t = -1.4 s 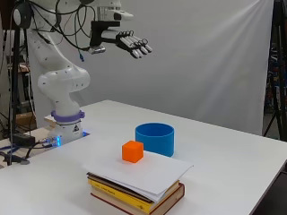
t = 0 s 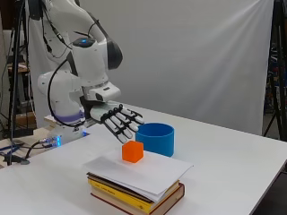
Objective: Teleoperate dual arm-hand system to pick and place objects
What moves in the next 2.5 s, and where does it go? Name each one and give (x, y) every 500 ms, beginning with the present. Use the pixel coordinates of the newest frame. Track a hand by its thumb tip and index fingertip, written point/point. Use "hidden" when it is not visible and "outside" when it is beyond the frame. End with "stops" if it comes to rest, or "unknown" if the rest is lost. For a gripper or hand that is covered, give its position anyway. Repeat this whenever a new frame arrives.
orange cube: (133, 151) (133, 132) (160, 82) (156, 89) (157, 124) (157, 138)
five-fingered robot hand: (127, 123)/(143, 122) (129, 126)/(140, 128) (157, 81)/(166, 79) (154, 88)/(161, 86) (155, 123)/(163, 122) (166, 91)/(183, 90)

